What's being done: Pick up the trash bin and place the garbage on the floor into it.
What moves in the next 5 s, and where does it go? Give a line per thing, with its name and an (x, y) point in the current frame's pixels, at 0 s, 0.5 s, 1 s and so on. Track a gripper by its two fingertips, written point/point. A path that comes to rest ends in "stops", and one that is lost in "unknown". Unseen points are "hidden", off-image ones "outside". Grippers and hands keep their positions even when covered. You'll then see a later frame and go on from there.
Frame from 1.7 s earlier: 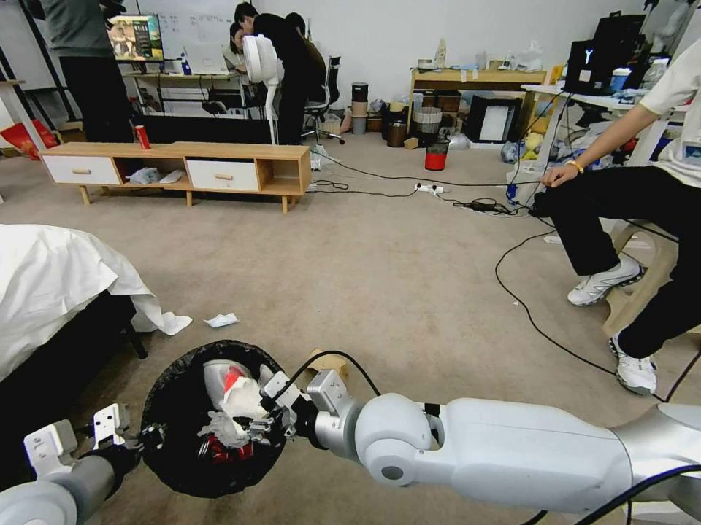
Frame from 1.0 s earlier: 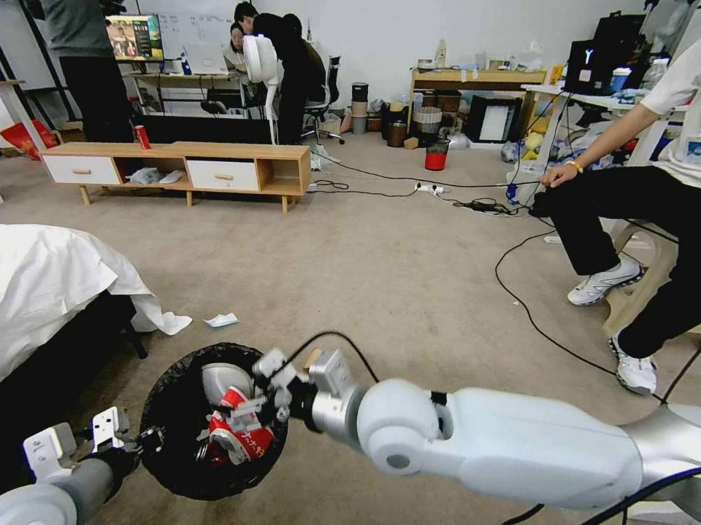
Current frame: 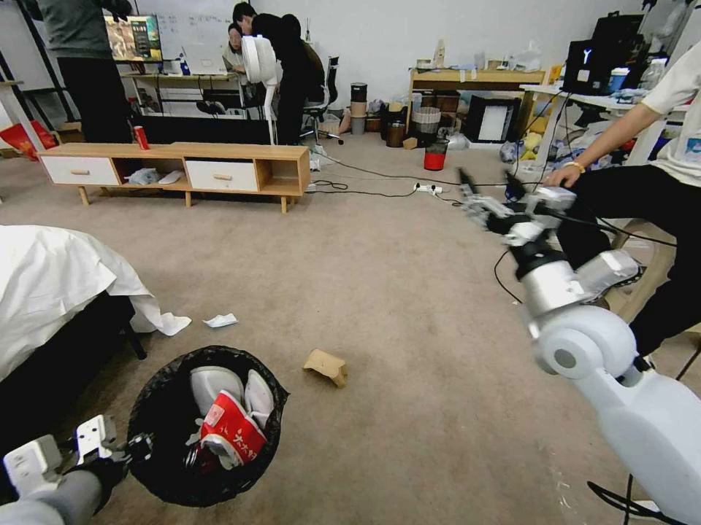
brown paper bag: (326, 367) (326, 367) (326, 368) (325, 375) (325, 392) (328, 400) (332, 409) (340, 414) (356, 414) (360, 415) (362, 415)
white paper scrap: (221, 320) (221, 320) (221, 321) (219, 326) (214, 338) (217, 342) (220, 346) (229, 347) (248, 341) (253, 340) (255, 340)
left gripper: (136, 451)/(151, 443) (133, 454)/(149, 447) (131, 458)/(146, 450) (128, 459)/(143, 452) stops
right gripper: (460, 168)/(506, 171) (513, 217)/(571, 219) (551, 259)/(616, 260) (529, 273)/(591, 273) (520, 278)/(581, 278) (516, 281)/(576, 280) (513, 283)/(572, 282) (510, 285)/(569, 284) stops

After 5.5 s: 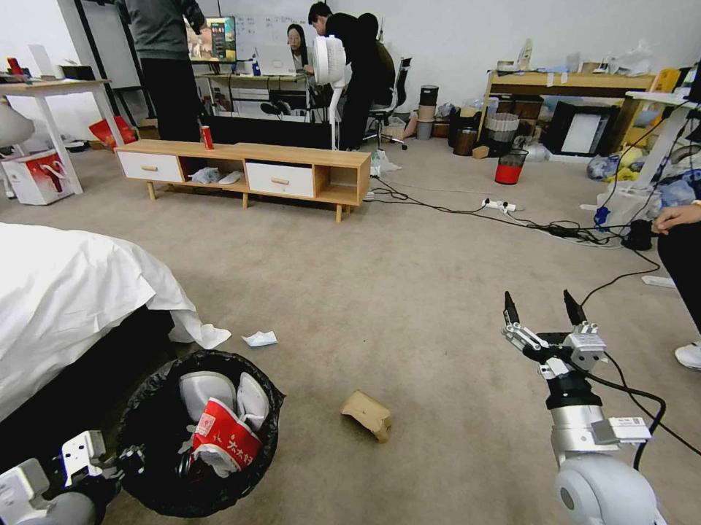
red and white paper cup: (226, 436) (225, 436) (224, 436) (223, 435) (228, 437) (227, 441) (226, 444) stops
brown paper bag: (367, 416) (368, 427) (369, 438) (370, 450) (370, 450) (370, 450) (370, 450) (370, 450) (370, 449) (371, 443) (375, 431)
white paper scrap: (260, 339) (258, 346) (257, 352) (255, 359) stops
right gripper: (507, 291)/(565, 290) (491, 298)/(546, 295) (475, 304)/(527, 300) (459, 311)/(508, 305) (401, 423)/(432, 396) (379, 446)/(401, 415) (366, 450)/(385, 420) (356, 457)/(373, 427) (355, 460)/(370, 432) (361, 457)/(371, 436) (371, 439)/(379, 424)

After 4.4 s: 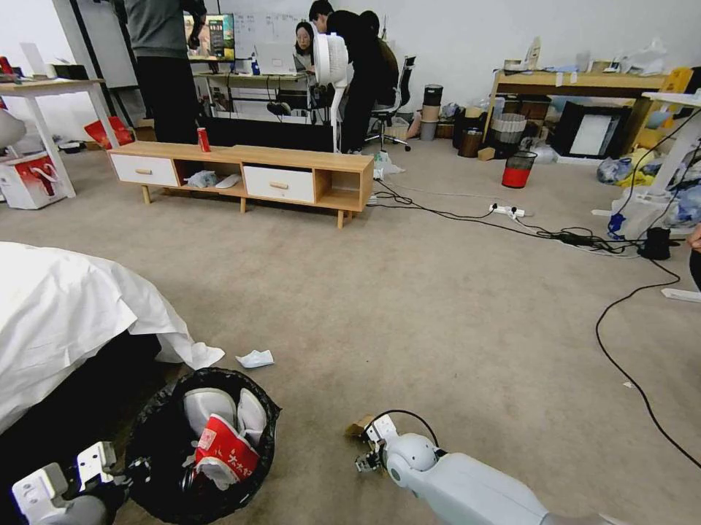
black-lined trash bin: (202, 445) (203, 444) (205, 443) (208, 441) (214, 435) (218, 429) stops
red and white paper cup: (226, 451) (227, 450) (229, 449) (231, 447) (237, 441) (241, 435) (242, 435) (242, 435) (239, 436) stops
brown paper bag: (370, 445) (375, 433) (379, 421) (370, 400) (309, 344) (254, 312) (219, 371) (209, 406) (226, 410) (229, 418) (232, 422)
left gripper: (135, 472)/(150, 465) (136, 471)/(152, 464) (138, 470)/(153, 463) (140, 468)/(155, 460) (145, 459)/(160, 452) (149, 452)/(164, 445) stops
right gripper: (359, 460)/(369, 439) (369, 442)/(377, 426) (379, 425)/(385, 414) (375, 400)/(379, 395) (316, 350)/(321, 346) (263, 321)/(268, 317) (233, 377)/(237, 373) (226, 410)/(230, 405) (242, 413)/(247, 408) (237, 422)/(245, 410) (229, 428)/(245, 401)

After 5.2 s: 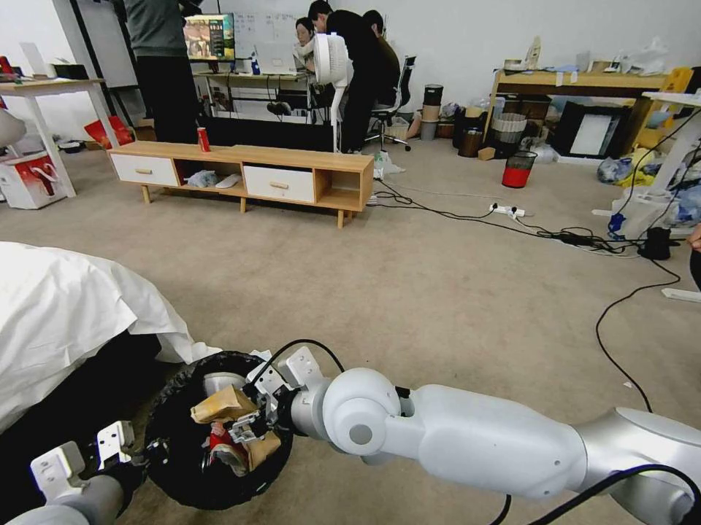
black-lined trash bin: (218, 430) (213, 431) (209, 432) (206, 433) (208, 436) (209, 439) (210, 440) stops
red and white paper cup: (234, 440) (228, 441) (222, 442) (219, 444) (220, 448) (222, 451) (222, 452) (222, 453) stops
brown paper bag: (233, 423) (230, 424) (227, 425) (226, 427) (228, 430) (230, 433) (230, 434) (231, 435) (231, 435) stops
white paper scrap: (255, 359) (255, 359) (255, 359) (255, 359) (255, 359) (255, 359) (258, 358) (262, 357) (267, 357) (271, 356) (271, 361)
left gripper: (152, 453)/(168, 445) (146, 455)/(161, 447) (139, 457)/(154, 449) (135, 460)/(151, 452) (137, 465)/(152, 457) (138, 469)/(153, 462) (138, 471)/(153, 464) (138, 473)/(153, 465) stops
right gripper: (226, 431)/(245, 397) (292, 346)/(321, 319) (359, 260)/(396, 241) (422, 216)/(468, 204) (480, 234)/(536, 228) (538, 252)/(603, 251) (539, 263)/(604, 263) (526, 272)/(589, 271) (515, 279)/(576, 278) (512, 280)/(573, 279) (512, 285)/(572, 284)

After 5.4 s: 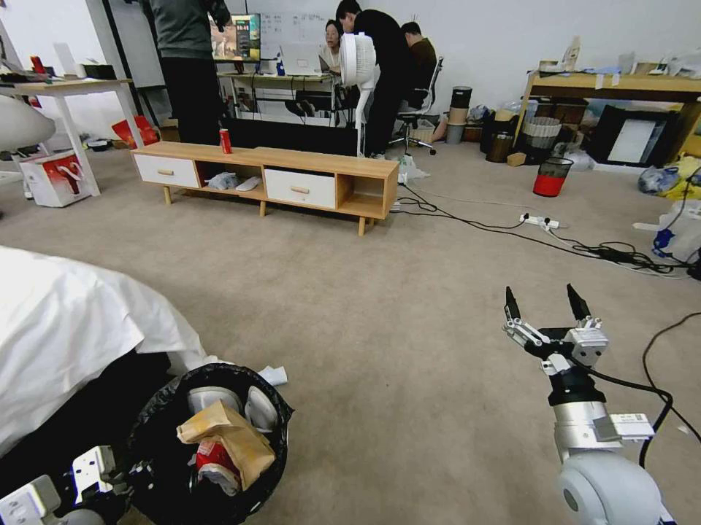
black-lined trash bin: (208, 445) (208, 443) (208, 444) (208, 445) (206, 453) (204, 462) (203, 464) (204, 465) stops
red and white paper cup: (220, 458) (220, 455) (220, 455) (220, 457) (217, 472) (213, 485) (212, 487) stops
brown paper bag: (228, 441) (228, 437) (229, 437) (229, 439) (228, 451) (226, 462) (225, 464) stops
white paper scrap: (269, 376) hidden hidden (271, 405) (273, 405) (285, 403) (311, 399) (328, 398) (335, 399) (342, 399) (344, 415)
left gripper: (136, 477)/(151, 469) (136, 476)/(151, 468) (137, 476)/(152, 468) (136, 477)/(152, 469) (131, 488)/(147, 480) (126, 498)/(142, 491) (125, 501)/(140, 493) (126, 501)/(141, 494) stops

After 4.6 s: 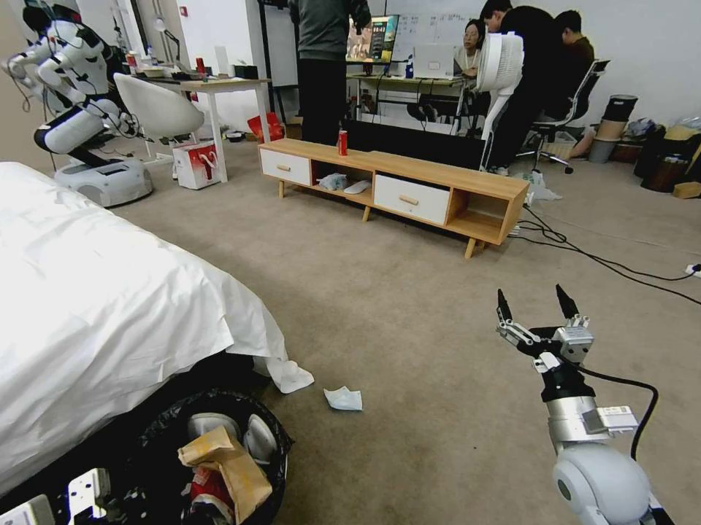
white paper scrap: (344, 399) (344, 420) (344, 428) stops
right gripper: (499, 289)/(556, 284) (499, 289)/(556, 284) (497, 291)/(554, 285) (482, 292)/(536, 284) (427, 294)/(473, 282) (374, 359)/(407, 340) (341, 428)/(358, 401) (325, 440)/(336, 417) (331, 440)/(342, 418) (328, 444)/(338, 421) (337, 444)/(343, 429)

